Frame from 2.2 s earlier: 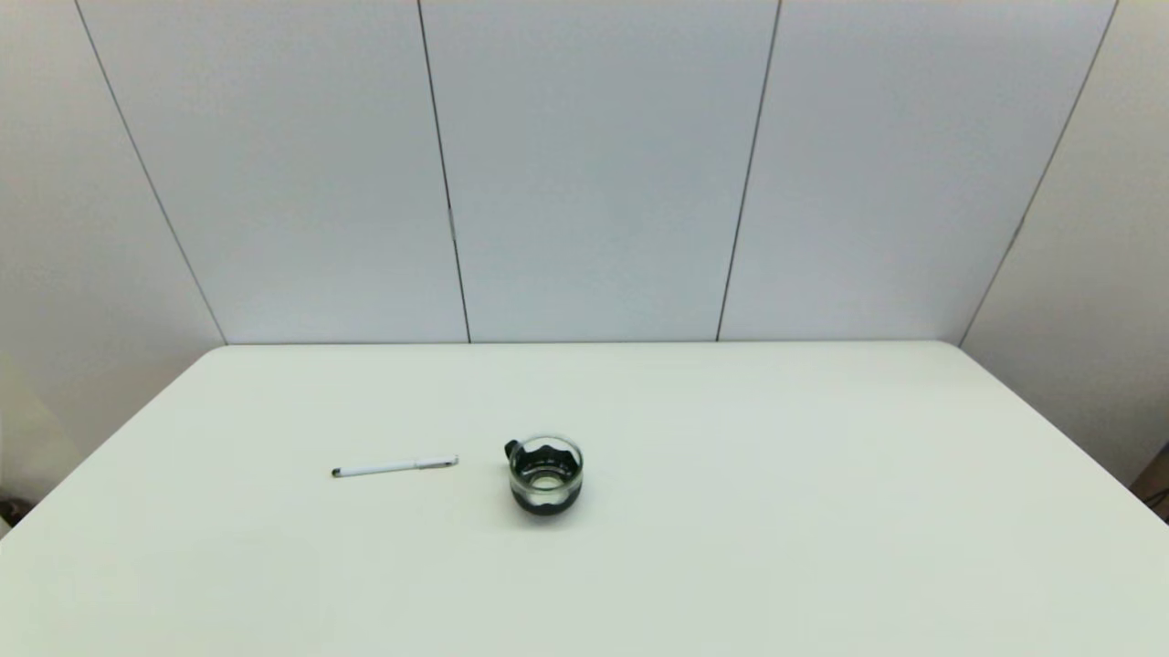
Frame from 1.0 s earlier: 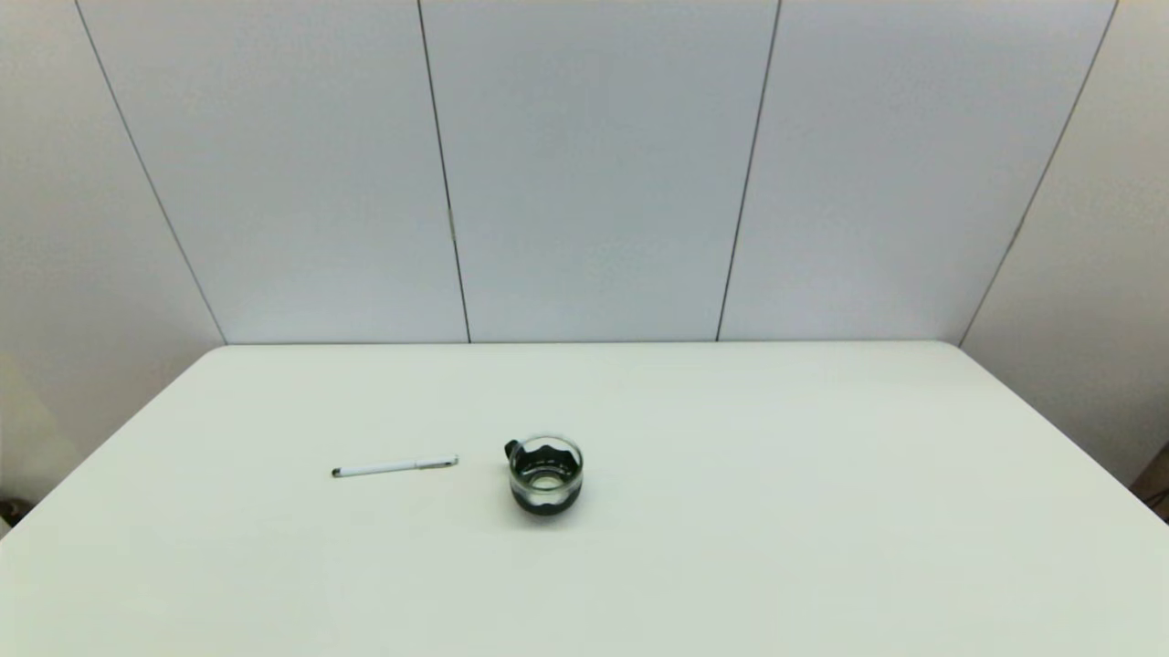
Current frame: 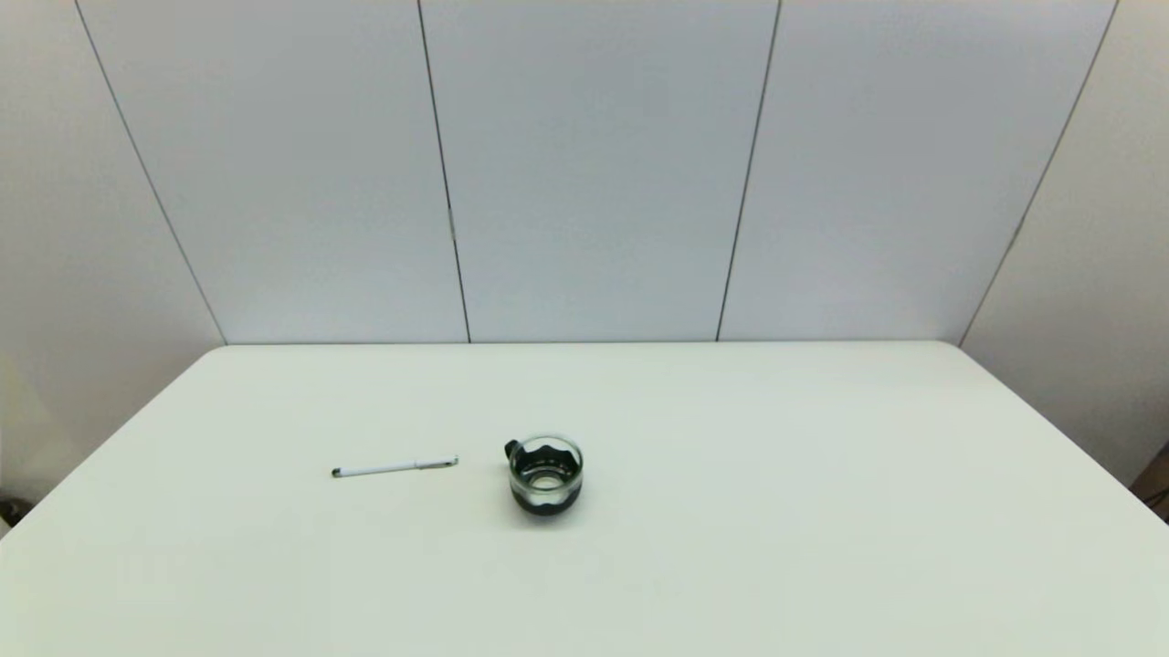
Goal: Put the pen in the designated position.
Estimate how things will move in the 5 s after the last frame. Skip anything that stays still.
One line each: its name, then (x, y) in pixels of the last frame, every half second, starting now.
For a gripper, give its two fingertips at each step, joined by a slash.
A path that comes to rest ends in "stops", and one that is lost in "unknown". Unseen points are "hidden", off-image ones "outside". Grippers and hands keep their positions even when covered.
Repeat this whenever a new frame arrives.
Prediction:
robot's left gripper: outside outside/(28, 611) outside outside/(120, 247) (151, 239)/(243, 307) (250, 293)/(281, 384) (313, 322)/(308, 413) (339, 382)/(311, 471) (351, 411)/(330, 492) (381, 420)/(364, 494) (390, 432)/(377, 502)

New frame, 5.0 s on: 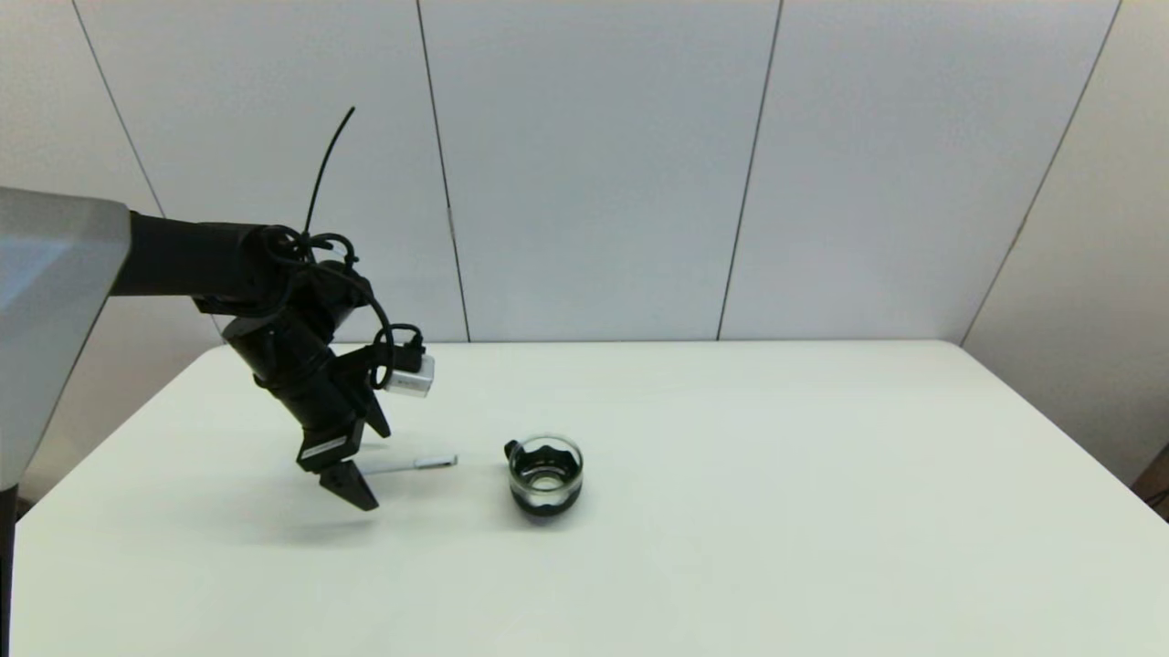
white pen: (395, 467) (395, 467) (395, 467) (394, 468) (393, 469) (392, 469) (385, 468) (384, 455) (384, 430) (390, 405) (432, 375)
robot's left gripper: (390, 432)/(377, 502) (389, 437)/(378, 506) (391, 437)/(381, 505) (392, 448)/(385, 497) (389, 471)/(389, 473) (389, 471)/(388, 473) (385, 467)/(384, 470) (382, 457)/(382, 459) (378, 438)/(377, 440) (385, 409)/(385, 412) (423, 376)/(423, 379)

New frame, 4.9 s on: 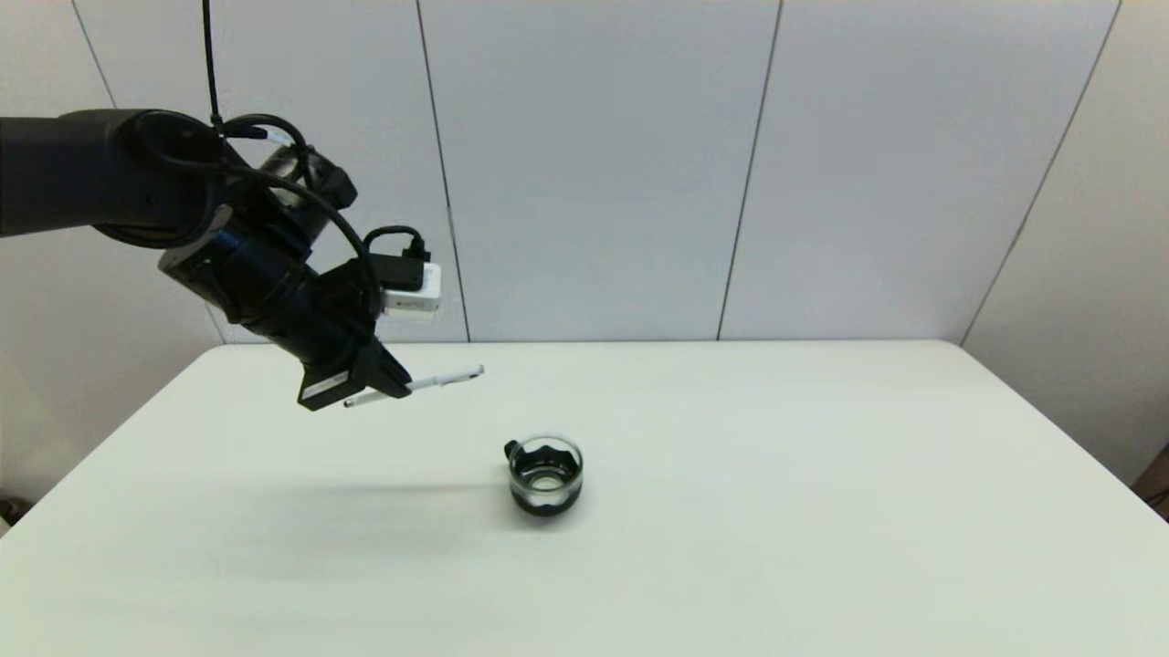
white pen: (415, 385) (480, 347) (548, 359) (600, 384) (641, 409) (658, 433) (669, 454) (668, 471) (667, 483) stops
robot's left gripper: (411, 387)/(411, 390) (473, 349)/(472, 352) (546, 360)/(545, 363) (589, 377)/(588, 381) (650, 393)/(648, 396) (662, 425)/(660, 428) (660, 450)/(658, 453) (663, 466)/(661, 469) (662, 478)/(660, 480) (660, 486)/(659, 489) (673, 462)/(655, 502)

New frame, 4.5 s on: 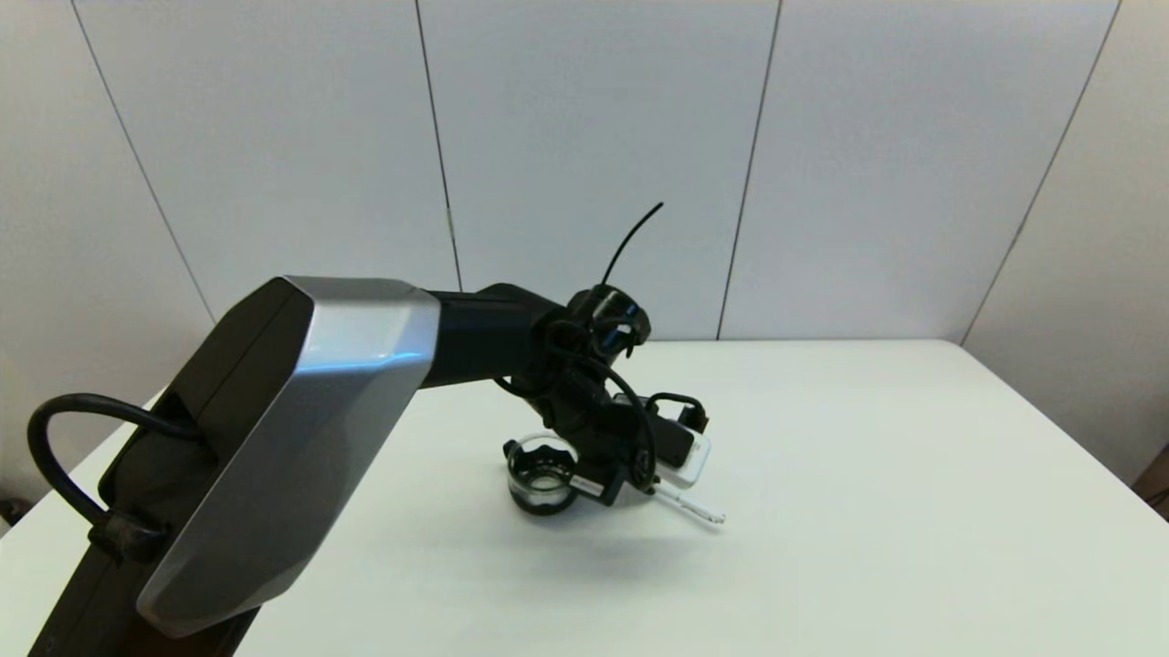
robot's left gripper: (660, 486)/(659, 489) (672, 464)/(655, 501) (677, 450)/(650, 511) (681, 420)/(651, 496) (680, 357)/(653, 449) (654, 264)/(635, 376) (531, 181)/(526, 311) (319, 140)/(350, 278) (115, 159)/(196, 272) (4, 292)/(123, 367) outside/(81, 498)

